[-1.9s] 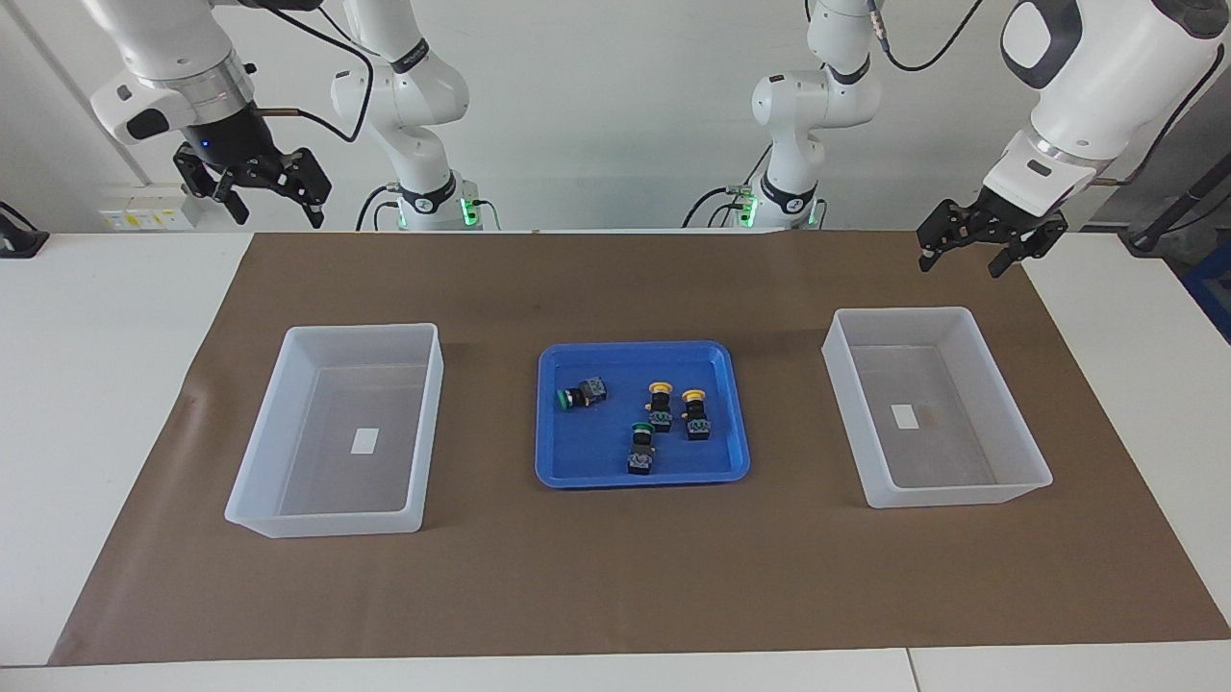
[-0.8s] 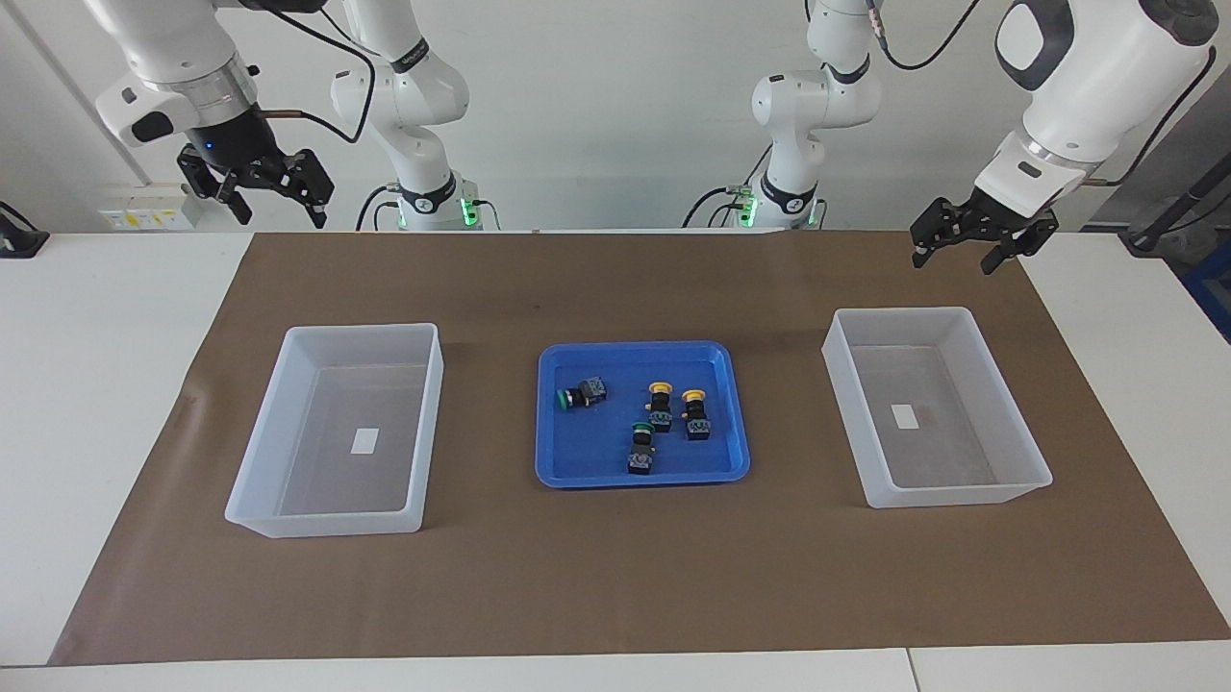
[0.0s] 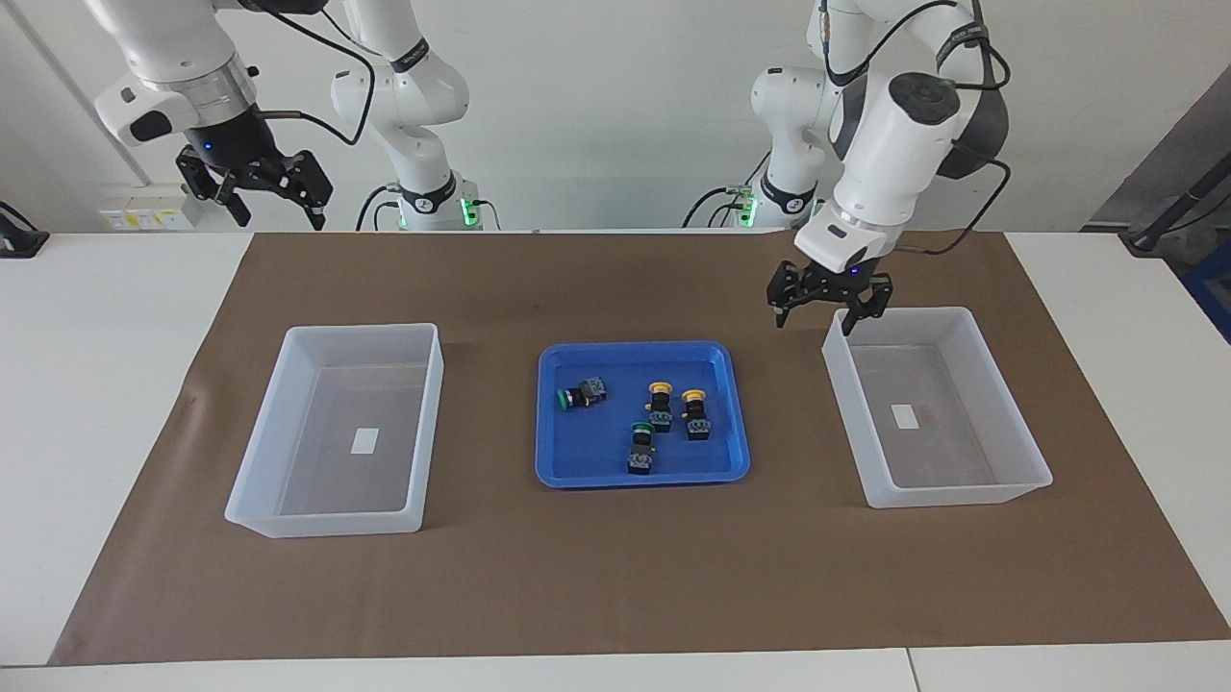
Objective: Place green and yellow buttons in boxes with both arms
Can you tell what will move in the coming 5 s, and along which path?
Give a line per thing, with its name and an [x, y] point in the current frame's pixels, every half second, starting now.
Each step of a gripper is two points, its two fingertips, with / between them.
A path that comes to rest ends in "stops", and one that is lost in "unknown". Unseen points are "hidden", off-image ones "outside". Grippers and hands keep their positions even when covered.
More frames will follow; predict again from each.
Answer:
yellow push button: [696, 415] [696, 415] [696, 415] [696, 415] [696, 415] [696, 415] [754, 390] [842, 390] [939, 394] [966, 402] [975, 412]
robot's left gripper: [772, 332]/[832, 339] [735, 367]/[792, 373] [700, 391]/[754, 395] [676, 413]/[727, 414] [680, 423]/[713, 424] [683, 423]/[706, 423] [735, 396]/[759, 394] [828, 396]/[851, 391] [930, 400]/[954, 396] [980, 400]/[1004, 396] [969, 423]/[992, 419]
robot's right gripper: [247, 223]/[317, 226] [246, 224]/[317, 226] [230, 231]/[301, 235] [214, 239]/[285, 245] [194, 261]/[262, 270] [201, 271]/[272, 281] [256, 268]/[316, 293] [395, 316]/[436, 351] [534, 371]/[565, 409] [573, 372]/[604, 408] [568, 381]/[596, 415]

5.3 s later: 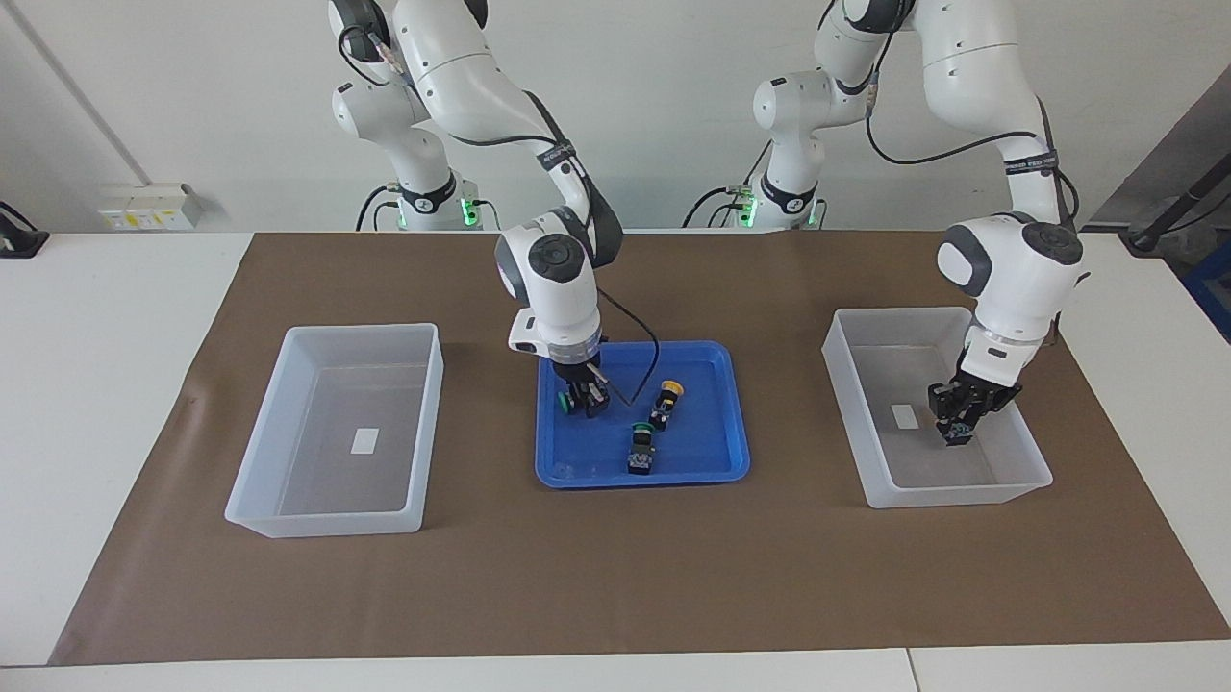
yellow push button: [664, 406] [664, 406] [664, 406] [664, 406] [664, 406] [664, 406] [683, 402] [727, 393] [831, 402] [951, 418] [921, 447]
green push button: [583, 398] [529, 376] [436, 356] [372, 387] [345, 414] [346, 420] stops
robot's left gripper: [946, 431]/[968, 427] [936, 426]/[988, 419] [886, 385]/[944, 386] [768, 371]/[827, 380] [677, 373]/[731, 388] [635, 395]/[683, 408] [659, 409]/[676, 414] [740, 387]/[760, 389] [856, 405]/[875, 403] [944, 416]/[962, 413] [909, 449]/[927, 446]
robot's right gripper: [576, 395]/[592, 415] [535, 376]/[547, 392] [377, 356]/[395, 368] [333, 407]/[355, 411] [344, 416]/[366, 418] [342, 421]/[364, 422] [334, 431]/[368, 433] [317, 369]/[373, 376] [493, 372]/[547, 377] [587, 405]/[641, 406] [606, 443]/[659, 445]

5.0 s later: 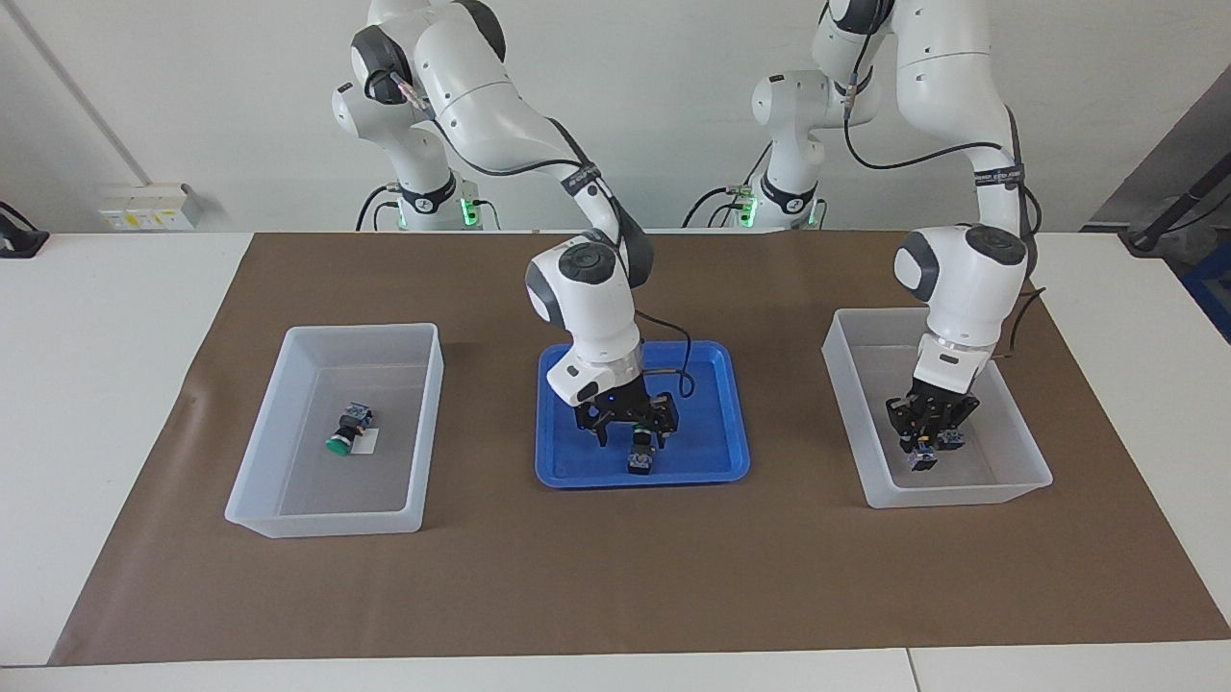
green push button: [640, 448] [639, 448] [633, 447] [540, 430] [419, 421] [377, 423] stops
robot's left gripper: [908, 449]/[926, 447] [894, 446]/[946, 440] [906, 383]/[964, 380] [927, 288]/[994, 288] [922, 260]/[988, 260] stops
robot's right gripper: [606, 443]/[659, 446] [609, 449]/[658, 451] [623, 454]/[647, 454] [548, 430]/[573, 434] [385, 425]/[410, 431] [364, 421]/[387, 425] [359, 417]/[399, 424] [335, 400]/[389, 409] [287, 323]/[350, 334] [235, 246]/[306, 253] [243, 241]/[313, 249]

